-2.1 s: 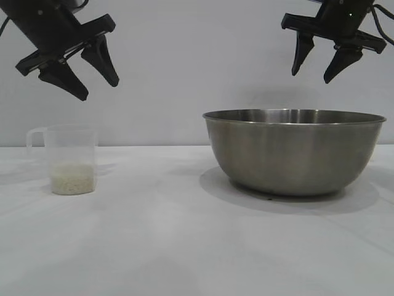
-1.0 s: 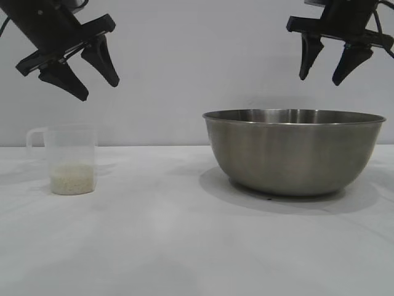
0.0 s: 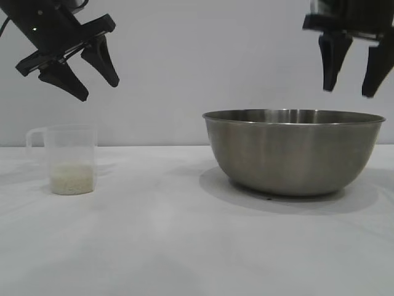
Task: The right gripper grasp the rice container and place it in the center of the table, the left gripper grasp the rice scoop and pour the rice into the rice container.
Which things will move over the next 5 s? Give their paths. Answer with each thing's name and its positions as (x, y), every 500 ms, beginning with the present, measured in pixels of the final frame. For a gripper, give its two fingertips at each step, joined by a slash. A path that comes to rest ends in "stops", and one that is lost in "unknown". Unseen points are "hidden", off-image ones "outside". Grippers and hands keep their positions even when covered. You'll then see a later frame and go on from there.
stainless steel bowl: (294, 151) (293, 151) (269, 146) (236, 138) (225, 150) (222, 155) stops
right gripper: (328, 90)/(368, 96) (338, 139)/(357, 142) (324, 142)/(333, 144) (299, 133)/(307, 135) (290, 142)/(299, 145) (273, 141)/(307, 153) (302, 84)/(350, 90) (341, 35)/(388, 38) outside outside outside

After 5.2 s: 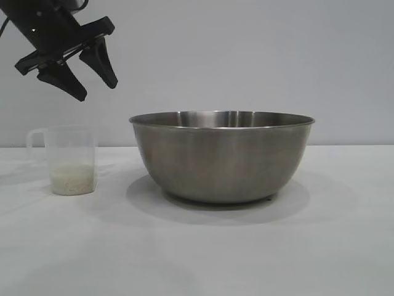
left gripper: (83, 99)/(114, 86) (82, 97)/(113, 84) (49, 63)/(83, 53) outside outside outside outside outside outside outside outside

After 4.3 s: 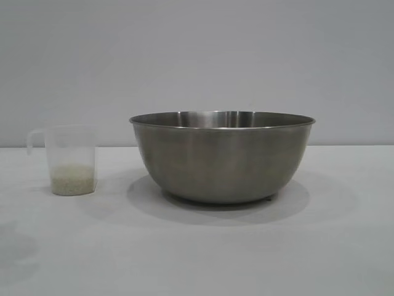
clear plastic measuring cup: (70, 159) (70, 159) (70, 159) (70, 159) (73, 159) (82, 156) (99, 131) (120, 65) (154, 28) (184, 26) (199, 48)
white rice: (73, 179) (73, 179) (73, 179) (73, 179) (75, 179) (83, 175) (99, 149) (121, 84) (155, 47) (184, 45) (194, 65)
left gripper: outside outside (28, 146)/(12, 118) (37, 147)/(25, 123) (46, 146)/(38, 127) (59, 139)/(57, 131) (77, 110)/(82, 112) (96, 53)/(109, 47) (130, 17)/(145, 9) (179, 3)/(185, 0) (211, 15)/(214, 9)

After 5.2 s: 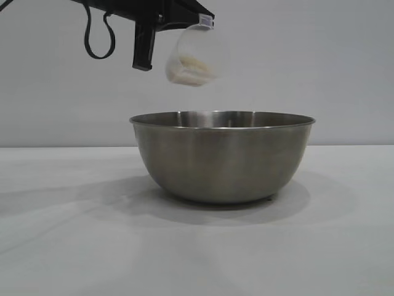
clear plastic measuring cup: (198, 54) (197, 63) (199, 62) (203, 60) (204, 58) (207, 55) (212, 42) (209, 2) (121, 44) (80, 90) (76, 125)
white rice: (191, 71) (195, 78) (203, 91) hidden hidden hidden hidden hidden hidden hidden hidden
left gripper: (211, 23)/(214, 16) (216, 35)/(219, 27) (220, 34)/(224, 26) (227, 33)/(232, 24) (231, 31)/(236, 21) (234, 28)/(239, 18) (237, 18)/(241, 11) outside (119, 46)/(108, 41) (89, 75)/(75, 72) (85, 107)/(70, 105)

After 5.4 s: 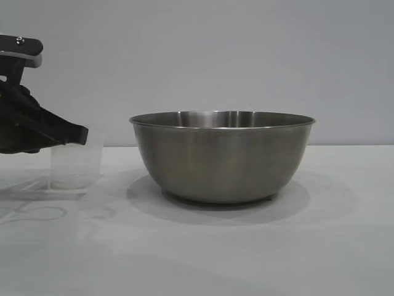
clear plastic measuring cup: (76, 156) (85, 155) stops
left gripper: (85, 136)/(69, 133) (71, 148)/(45, 127) (44, 136)/(34, 113) (33, 100)/(37, 78) outside outside outside outside outside outside outside

